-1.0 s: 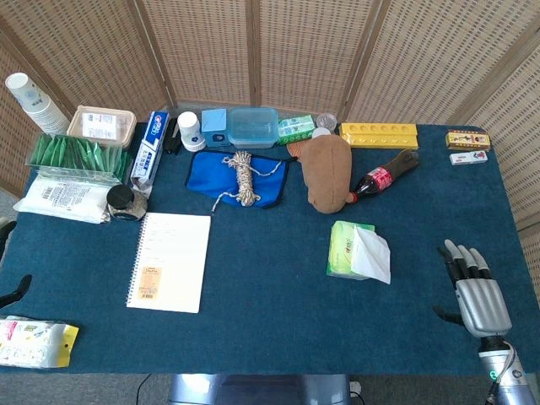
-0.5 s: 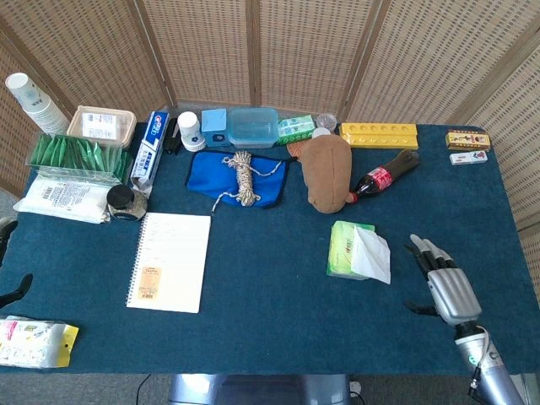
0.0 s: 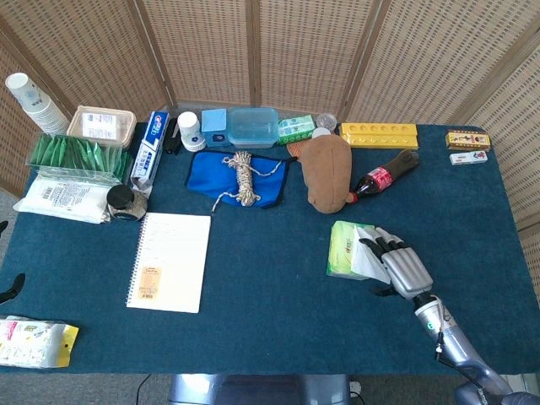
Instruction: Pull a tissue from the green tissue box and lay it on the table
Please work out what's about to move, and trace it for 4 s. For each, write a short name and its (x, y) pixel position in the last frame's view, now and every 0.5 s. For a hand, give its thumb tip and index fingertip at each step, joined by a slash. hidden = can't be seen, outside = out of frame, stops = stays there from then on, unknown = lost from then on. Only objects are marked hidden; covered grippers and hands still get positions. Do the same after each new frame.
white tissue: (370, 254) (370, 249) (367, 240) (352, 224) (305, 264) (292, 292) (302, 307) (307, 315) (309, 320)
right robot hand: (374, 292)/(360, 240) (369, 271)/(366, 257) (366, 258)/(365, 245) (362, 243)/(362, 229) (315, 282)/(310, 265) (303, 310)/(293, 294) (327, 331)/(301, 300) (348, 337)/(323, 286) (386, 297)/(380, 258)

